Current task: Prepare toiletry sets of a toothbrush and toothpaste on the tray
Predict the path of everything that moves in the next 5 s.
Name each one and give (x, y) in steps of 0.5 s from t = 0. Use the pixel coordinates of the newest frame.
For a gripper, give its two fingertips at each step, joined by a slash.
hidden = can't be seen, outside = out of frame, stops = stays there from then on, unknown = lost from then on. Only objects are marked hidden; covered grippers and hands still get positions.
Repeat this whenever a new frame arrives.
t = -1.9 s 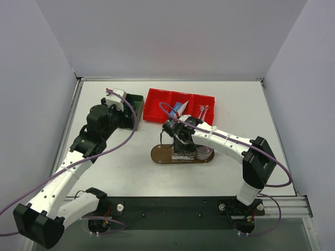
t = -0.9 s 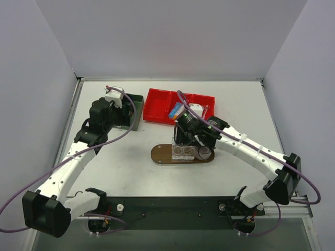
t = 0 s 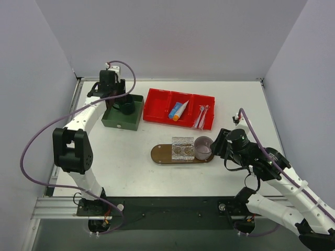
dark green mug: (127, 105) (127, 105) (127, 105) (128, 105) (129, 104) (125, 110) (122, 110) (126, 112) (139, 125) (151, 141) (156, 146)
robot's left gripper: (112, 96)/(123, 96) (111, 99)/(121, 99) (116, 101)/(124, 101) (118, 100)/(123, 100) (121, 99)/(121, 99) (117, 107)/(117, 107) (112, 105)/(112, 105) (116, 107)/(116, 107) (129, 121)/(129, 121) (141, 136)/(141, 136) (146, 140)/(146, 140)
robot's right gripper: (212, 147)/(219, 148) (214, 150)/(221, 152) (213, 151)/(219, 153) (212, 151)/(219, 153) (212, 152)/(218, 154) (212, 152)/(219, 154) (214, 154)/(220, 156) stops

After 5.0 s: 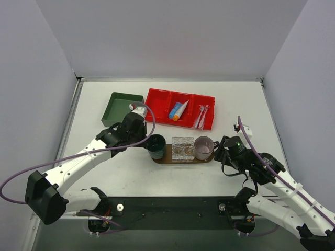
robot's left gripper: (146, 141)/(146, 141) (149, 143)/(149, 143) (150, 144)/(150, 144) (151, 144)/(151, 144) (153, 143)/(153, 143) (153, 143)/(153, 143) (152, 143)/(153, 143) (152, 141)/(155, 141) (149, 137)/(157, 138) (144, 121)/(158, 125) (154, 109)/(166, 113)

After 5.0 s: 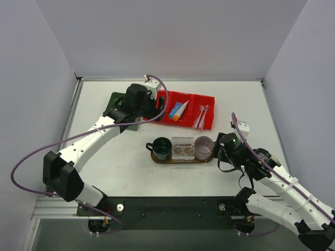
white toothpaste tube with orange cap: (181, 111) (181, 111) (181, 111) (180, 111) (180, 111) (179, 111) (178, 110) (177, 110) hidden (176, 107) (183, 120)
robot's left gripper: (153, 109)/(165, 114) (176, 107)/(185, 113) (175, 113)/(182, 118) (176, 112)/(183, 117) (175, 112)/(182, 117) (172, 112)/(178, 116) (173, 112)/(177, 115) (171, 110)/(176, 114) (166, 108)/(171, 112) (163, 118)/(168, 123) (168, 127)/(172, 134)
robot's right gripper: (214, 150)/(224, 153) (214, 149)/(224, 152) (214, 150)/(223, 153) (214, 150)/(223, 153) (213, 151)/(223, 153) (213, 151)/(223, 154) (214, 152)/(223, 155) (214, 152)/(223, 155) (214, 146)/(225, 149) (208, 129)/(218, 133) (196, 121)/(204, 126)

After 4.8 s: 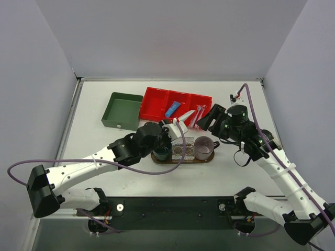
white toothpaste tube with orange cap: (183, 118) (183, 124) (184, 128) (184, 128) (186, 129) (193, 131) (208, 133) (192, 144) (179, 153) (177, 155) (177, 155)
robot's left gripper: (167, 126)/(171, 132) (170, 128)/(174, 134) (171, 131)/(174, 137) (171, 132)/(174, 139) (172, 133)/(175, 140) (171, 130)/(178, 144) (150, 109)/(163, 121) (175, 126)/(176, 139) (185, 146)/(182, 155) (186, 153)/(185, 156) (185, 154)/(185, 157)
robot's right gripper: (198, 123)/(207, 128) (194, 117)/(202, 122) (194, 116)/(199, 119) (194, 117)/(195, 118) (195, 119)/(195, 119) (203, 116)/(203, 116) (216, 114)/(216, 114) (185, 131)/(185, 131) (174, 135)/(174, 135) (176, 136)/(179, 134) (182, 140)/(186, 136)

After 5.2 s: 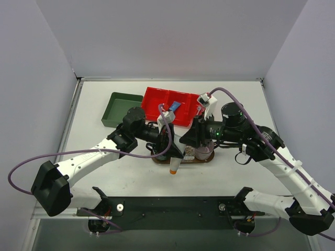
white toothpaste tube with orange cap: (176, 155) (177, 153) (191, 143) (191, 136) (188, 132) (188, 132) (188, 133) (188, 134) (188, 136) (188, 137) (188, 139)
robot's left gripper: (185, 154)/(184, 157) (185, 147)/(183, 156) (155, 111)/(163, 121) (146, 110)/(158, 118) stops
robot's right gripper: (181, 140)/(183, 138) (182, 139)/(182, 139) (200, 130)/(200, 130) (192, 128)/(192, 128) (190, 125)/(190, 125) (190, 125)/(190, 125) (190, 125)/(190, 125) (189, 127)/(189, 127) (189, 128)/(189, 128) (188, 129)/(188, 129) (188, 131)/(188, 131)

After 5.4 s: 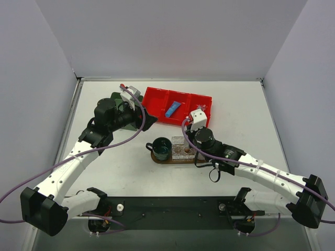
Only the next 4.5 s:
robot's left gripper: (146, 111)/(158, 118) (146, 111)/(158, 118) (146, 110)/(158, 118) (159, 105)/(170, 113) (171, 102)/(177, 108) (169, 108)/(175, 114) (168, 109)/(174, 116) (168, 110)/(173, 116) (169, 111)/(173, 116) (171, 106)/(176, 111)
robot's right gripper: (188, 131)/(188, 131) (187, 132)/(189, 131) (183, 133)/(194, 129) (199, 122)/(210, 120) (213, 134)/(223, 134) (213, 138)/(222, 137) (211, 138)/(220, 138) (212, 139)/(221, 138) stops

